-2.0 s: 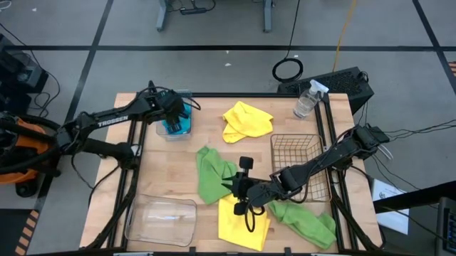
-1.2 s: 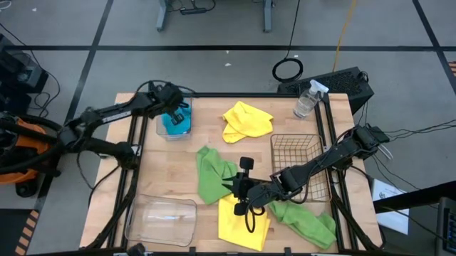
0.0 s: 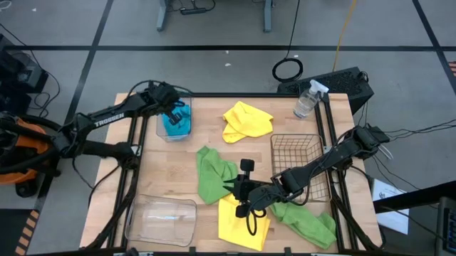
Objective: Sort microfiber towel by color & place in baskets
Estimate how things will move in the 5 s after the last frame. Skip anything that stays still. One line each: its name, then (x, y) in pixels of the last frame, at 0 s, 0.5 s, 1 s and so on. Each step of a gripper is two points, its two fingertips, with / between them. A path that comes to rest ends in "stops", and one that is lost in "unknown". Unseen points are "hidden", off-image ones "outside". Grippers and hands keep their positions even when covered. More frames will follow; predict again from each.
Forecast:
green microfiber towel: (214, 175) (214, 175) (214, 175) (214, 175) (214, 175) (213, 174) (212, 172) (211, 171) (208, 167) stops
robot's left gripper: (171, 104)/(171, 104) (176, 112)/(176, 112) (173, 108)/(173, 108) (176, 131)/(176, 131) (186, 156)/(186, 156) (189, 161)/(189, 161) (188, 164)/(188, 165) (190, 166)/(190, 166) (197, 165)/(197, 167) (202, 161)/(201, 172) (206, 165)/(204, 178)
robot's right gripper: (223, 186)/(223, 182) (223, 186)/(223, 183) (223, 184)/(223, 180) (217, 179)/(218, 175) (217, 184)/(219, 173) (218, 184)/(220, 170) (219, 182)/(222, 170) (217, 177)/(218, 176) (213, 164)/(213, 163) (214, 168)/(214, 167) (213, 170)/(213, 169)

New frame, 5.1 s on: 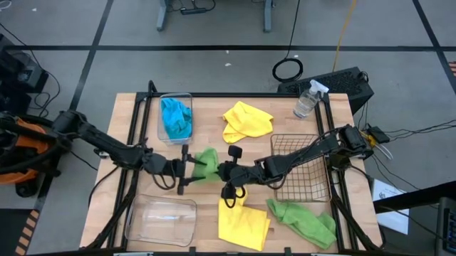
green microfiber towel: (207, 166) (211, 169) (214, 173) (215, 170) (215, 166) (215, 163) (215, 159) (212, 161) (207, 165) (206, 169) (221, 168)
robot's left gripper: (207, 164)/(205, 177) (210, 163)/(209, 175) (213, 170)/(211, 178) (212, 173)/(211, 174) (207, 166)/(207, 167) (206, 165)/(206, 166) (207, 158)/(207, 159) (206, 163)/(206, 164) (204, 171)/(204, 172) (203, 175)/(203, 176) (205, 166)/(204, 177)
robot's right gripper: (213, 170)/(213, 170) (214, 174)/(214, 174) (214, 175)/(214, 175) (217, 177)/(220, 167) (232, 186)/(240, 173) (212, 192)/(220, 174) (214, 202)/(222, 183) (210, 173)/(221, 157) (201, 176)/(208, 158) (201, 175)/(202, 173) (217, 172)/(217, 170)

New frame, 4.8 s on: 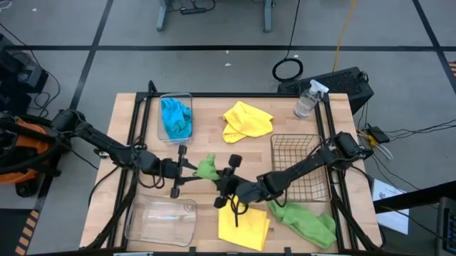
green microfiber towel: (208, 171) (240, 165) (273, 160) (287, 158) (292, 156) (293, 156) (293, 159) (293, 164) (293, 167) (293, 169) (293, 170)
robot's right gripper: (207, 174)/(208, 171) (235, 167)/(236, 165) (278, 160)/(279, 158) (285, 158)/(286, 157) (292, 155)/(294, 154) (288, 158)/(294, 155) (290, 162)/(300, 156) (289, 165)/(299, 156) (292, 169)/(300, 159) (289, 170)/(294, 162) (280, 197)/(286, 189)

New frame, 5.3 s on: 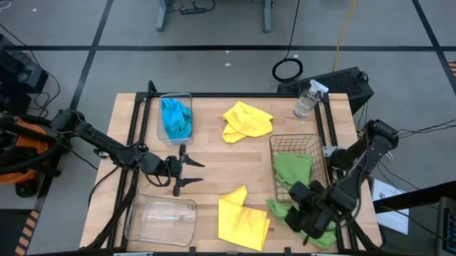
green microfiber towel: (305, 223) (305, 223) (305, 222) (303, 220) (302, 218) (300, 217) (291, 220) (270, 219) (250, 195) (235, 172) (226, 167)
robot's left gripper: (205, 167)/(203, 180) (205, 167)/(203, 179) (205, 167)/(203, 179) (205, 167)/(203, 179) (205, 167)/(203, 179) (205, 167)/(203, 179) (205, 167)/(203, 179) (206, 169)/(204, 182) (208, 175)/(204, 189) (212, 176)/(210, 190) (217, 180)/(218, 193)
robot's right gripper: (288, 212)/(295, 202) (294, 234)/(302, 226) (294, 230)/(302, 220) (294, 234)/(303, 221) (301, 228)/(309, 214) (299, 229)/(305, 219) (298, 231)/(298, 230) (275, 230)/(275, 230) (255, 204)/(255, 204) (239, 177)/(239, 176) (228, 174)/(228, 173)

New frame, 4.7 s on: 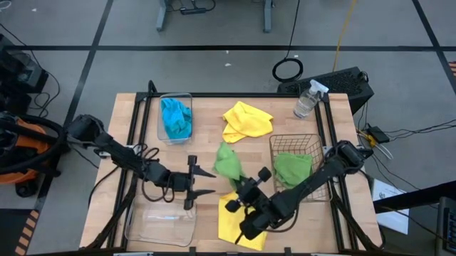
green microfiber towel: (229, 165) (224, 168) (219, 174) (223, 173) (224, 168) (220, 175) (216, 181) (212, 187) (210, 191) stops
robot's left gripper: (216, 178)/(215, 191) (217, 178)/(218, 192) (222, 176)/(222, 191) (226, 173)/(227, 189) (228, 165)/(230, 183) (229, 178)/(229, 181) (223, 182)/(223, 184) (217, 184)/(217, 186) (216, 192)/(215, 195) (215, 197)/(214, 200) (218, 190)/(212, 207)
robot's right gripper: (232, 173)/(233, 172) (226, 175)/(226, 175) (223, 181)/(223, 180) (221, 175)/(221, 174) (218, 164)/(218, 164) (215, 169)/(217, 167) (224, 185)/(229, 174) (232, 194)/(238, 179) (218, 196)/(223, 179) (209, 191)/(211, 180) (215, 186)/(215, 185)

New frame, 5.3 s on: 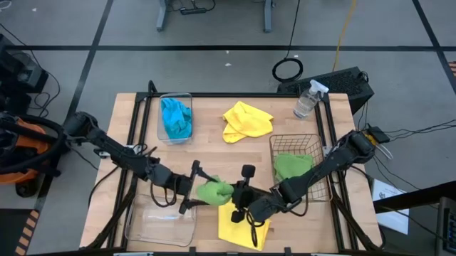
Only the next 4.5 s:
green microfiber towel: (215, 192) (242, 177) (278, 153) (286, 164) (289, 169) (290, 170) stops
robot's left gripper: (217, 183)/(211, 204) (212, 173)/(209, 194) stops
robot's right gripper: (221, 186)/(221, 186) (247, 170)/(247, 170) (284, 152)/(285, 152) (299, 164)/(300, 163) (300, 172)/(303, 169) (295, 182)/(302, 178) (288, 167)/(290, 165) (287, 184)/(287, 183) (259, 195)/(260, 195) (231, 223)/(231, 218)

